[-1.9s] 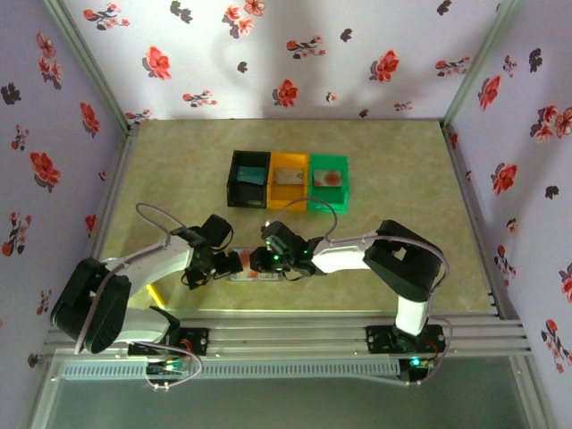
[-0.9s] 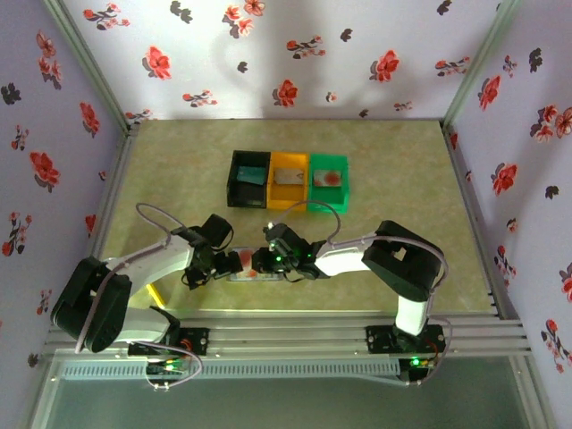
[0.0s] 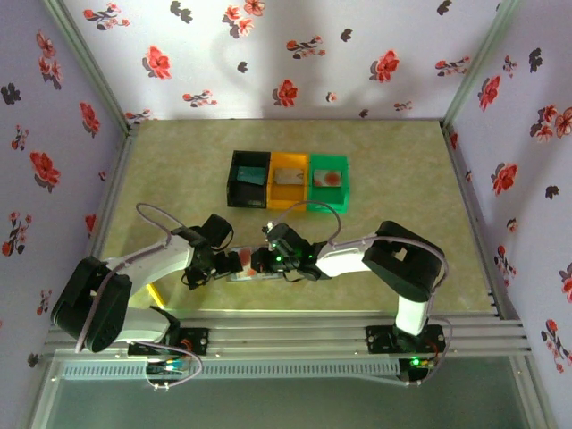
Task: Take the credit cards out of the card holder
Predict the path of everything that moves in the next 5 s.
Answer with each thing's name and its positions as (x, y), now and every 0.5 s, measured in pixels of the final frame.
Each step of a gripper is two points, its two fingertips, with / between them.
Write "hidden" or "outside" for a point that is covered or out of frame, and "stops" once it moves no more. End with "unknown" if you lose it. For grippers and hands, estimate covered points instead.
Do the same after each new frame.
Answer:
white card with red circles: (248, 262) (252, 261) (256, 260) (260, 259) (273, 247) (285, 235) (291, 227) (289, 226) (284, 229) (282, 230) (281, 233)
robot's left gripper: (205, 283)/(235, 272) (205, 283)/(235, 272) (205, 283)/(236, 272) (205, 283)/(236, 271) (208, 275)/(238, 264) (215, 240)/(242, 231) (242, 227)/(259, 220) (266, 218)/(274, 213) (276, 221)/(280, 218) stops
robot's right gripper: (251, 263)/(253, 263) (252, 262)/(252, 262) (258, 260)/(259, 260) (265, 258)/(266, 258) (273, 248)/(274, 248) (292, 232)/(293, 232) (304, 230)/(305, 230) (297, 229)/(297, 229) (293, 232)/(293, 232) stops

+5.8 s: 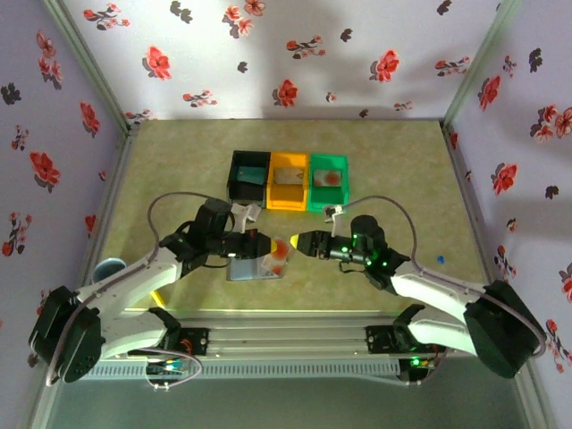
white card with red circles: (276, 256) (276, 267) (277, 268) (278, 268) (281, 261) (283, 254) (286, 247) (292, 234) stops
robot's left gripper: (276, 247)/(276, 247) (277, 260)/(277, 260) (279, 261)/(279, 261) (280, 260)/(280, 260) (279, 259)/(280, 259) (274, 254)/(280, 253) (257, 244)/(263, 243) (269, 238)/(271, 236) (282, 234)/(283, 233) stops
robot's right gripper: (293, 239)/(300, 239) (286, 252)/(291, 251) (286, 254)/(288, 253) (286, 257)/(287, 256) (286, 256)/(287, 256) (286, 256)/(286, 256) (298, 237)/(298, 237) (312, 221)/(312, 221) (312, 219)/(312, 219) (311, 219)/(311, 219) (310, 226)/(313, 226)

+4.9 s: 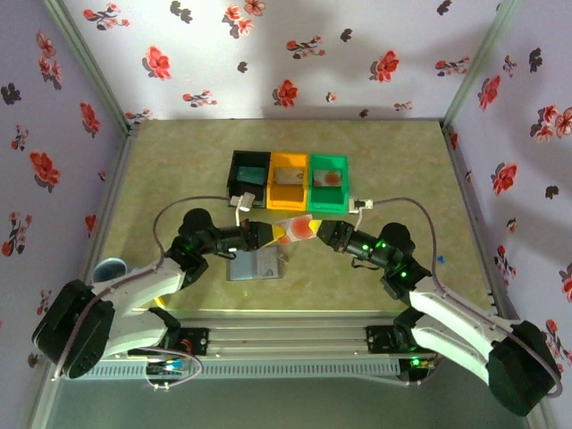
white card with red circles: (294, 229) (292, 238) (292, 243) (291, 245) (299, 242) (316, 223) (336, 202) (347, 189) (348, 181) (341, 176) (330, 173)
robot's left gripper: (284, 232)/(284, 231) (282, 238)/(282, 238) (280, 245)/(280, 245) (280, 245)/(280, 245) (264, 231)/(275, 232) (216, 200)/(245, 203) (185, 206)/(220, 206) (176, 205)/(212, 204) stops
robot's right gripper: (311, 223)/(312, 223) (306, 237)/(310, 236) (303, 242)/(305, 241) (303, 242)/(304, 242) (309, 242)/(309, 242) (327, 220)/(327, 220) (347, 200)/(347, 200) (357, 183)/(358, 184) (357, 177)/(358, 177) (346, 174)/(346, 174) (334, 166)/(335, 167)

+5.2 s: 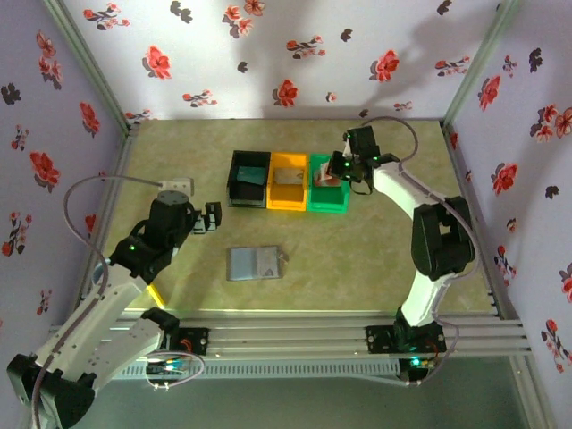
robot's left gripper: (176, 204)/(212, 204) (176, 205)/(212, 204) (177, 205)/(212, 204) (177, 205)/(213, 204) (177, 205)/(213, 204) (177, 205)/(213, 205) (178, 206)/(213, 205) (178, 206)/(213, 205) (180, 209)/(215, 209) (192, 211)/(226, 212) (210, 238)/(240, 229)
robot's right gripper: (332, 168)/(332, 168) (329, 167)/(330, 167) (329, 168)/(330, 169) (329, 168)/(329, 168) (329, 169)/(330, 170) (330, 170)/(332, 170) (331, 169)/(334, 170) (333, 163)/(338, 165) (334, 153)/(345, 158) (304, 185)/(329, 190) (286, 236)/(310, 238)

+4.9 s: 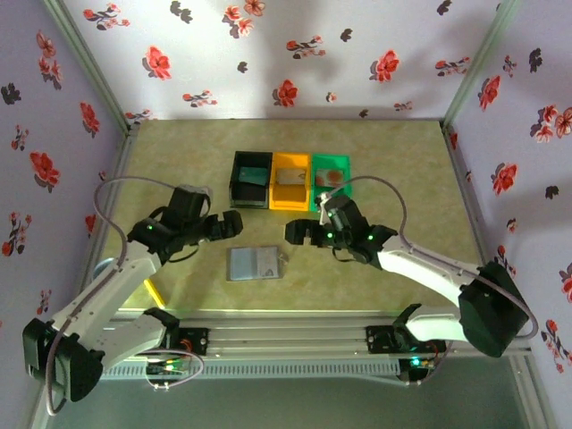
robot's left gripper: (206, 229)/(237, 222) (224, 252)/(249, 238) (227, 255)/(250, 237) (226, 258)/(249, 240) (230, 258)/(251, 241) (238, 259)/(256, 245) (245, 258)/(259, 247) (254, 257)/(261, 252) (255, 260)/(262, 255) (257, 263)/(264, 259) (258, 262)/(265, 259)
robot's right gripper: (288, 231)/(312, 232) (274, 251)/(295, 253) (270, 256)/(286, 258) (269, 256)/(276, 257) (270, 258)/(273, 258) (274, 258)/(275, 259) (276, 260)/(277, 260) stops

